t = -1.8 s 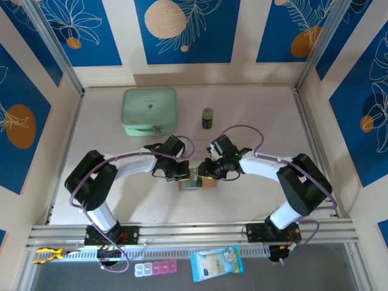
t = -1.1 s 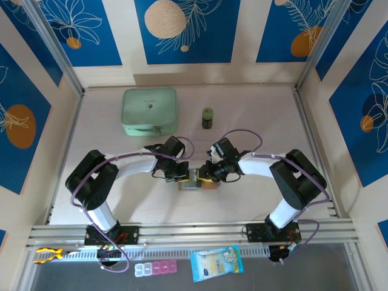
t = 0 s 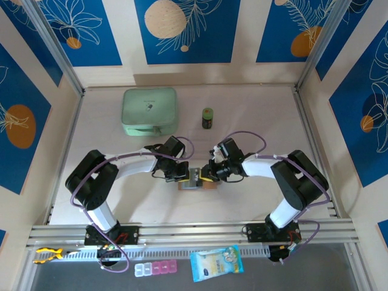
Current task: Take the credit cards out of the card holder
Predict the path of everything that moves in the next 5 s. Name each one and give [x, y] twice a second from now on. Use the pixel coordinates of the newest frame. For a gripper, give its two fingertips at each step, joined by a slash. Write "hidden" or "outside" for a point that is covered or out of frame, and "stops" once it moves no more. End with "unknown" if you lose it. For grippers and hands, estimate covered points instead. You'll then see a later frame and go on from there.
black credit card: [196, 178] [202, 176] [206, 166] [205, 152] [203, 148] [201, 146] [200, 148] [200, 153] stops
robot's left gripper: [188, 178]/[188, 178] [188, 178]/[188, 178] [188, 172]/[188, 172] [178, 161]/[178, 161] [171, 159]/[171, 159] [168, 158]/[168, 158] stops
robot's right gripper: [203, 173]/[204, 174] [209, 172]/[209, 172] [213, 163]/[213, 163] [213, 148]/[213, 148] [209, 141]/[209, 141] [207, 138]/[207, 138] [208, 144]/[208, 144] [206, 149]/[206, 149] [205, 151]/[205, 148] [206, 142]/[206, 142] [205, 140]/[205, 140]

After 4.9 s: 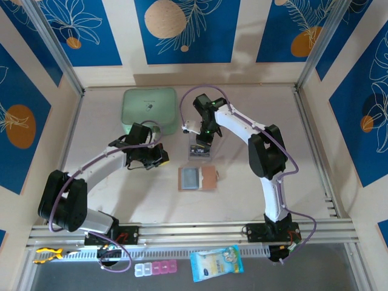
robot's left gripper: [168, 159]/[168, 159] [168, 159]/[168, 159] [168, 159]/[168, 159] [177, 165]/[177, 165] [184, 173]/[184, 173] [180, 179]/[180, 179] [179, 179]/[179, 179] [179, 179]/[179, 179] [179, 179]/[179, 179] [177, 177]/[177, 177] [180, 175]/[180, 175]
robot's right gripper: [205, 141]/[205, 141] [204, 143]/[205, 143] [204, 142]/[204, 142] [205, 141]/[205, 140] [203, 164]/[204, 164] [198, 168]/[203, 169] [192, 170]/[198, 172] [192, 174]/[198, 176] [195, 174]/[201, 175] [198, 175]/[204, 177] [200, 175]/[203, 176]

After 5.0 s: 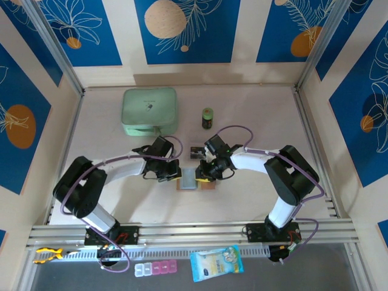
robot's left gripper: [180, 175]/[180, 175] [180, 178]/[180, 178] [180, 178]/[180, 178] [180, 178]/[180, 178] [179, 178]/[179, 178] [186, 173]/[189, 172] [190, 175]/[193, 173] [196, 172]/[201, 170] [206, 174]/[212, 172] [204, 175]/[211, 172] [189, 173]/[194, 171]
robot's right gripper: [200, 175]/[203, 176] [201, 174]/[204, 175] [195, 174]/[198, 175] [198, 174]/[201, 175] [200, 176]/[202, 176] [200, 175]/[202, 176] [200, 175]/[203, 176] [209, 166]/[212, 168] [224, 163]/[227, 165] [223, 166]/[226, 167] [210, 168]/[213, 169]

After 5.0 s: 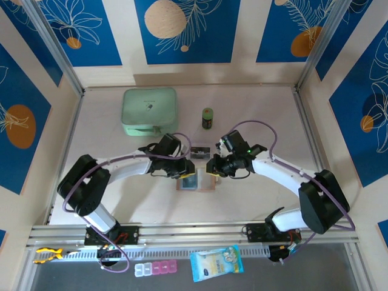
robot's left gripper: [190, 173]/[194, 171] [181, 175]/[184, 175] [180, 178]/[183, 177] stops
robot's right gripper: [210, 168]/[214, 169] [202, 170]/[206, 171] [198, 172]/[202, 173] stops

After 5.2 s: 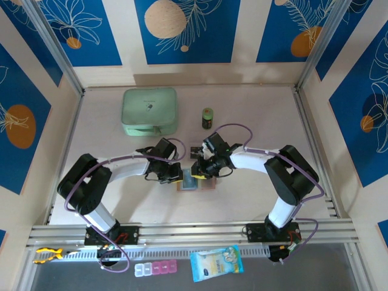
blue credit card: [189, 179] [189, 179] [191, 179] [193, 179] [193, 179] [193, 179] [193, 179] [193, 179] [193, 178] [198, 177] [205, 177]
robot's right gripper: [195, 171]/[199, 173] [195, 173]/[198, 174] [197, 173]/[201, 174] [199, 173]/[203, 174] [200, 171]/[204, 172] [201, 172]/[206, 173] [200, 172]/[204, 174] [198, 173]/[202, 174] [199, 173]/[201, 174] [205, 172]/[206, 172] [211, 172]/[212, 172]

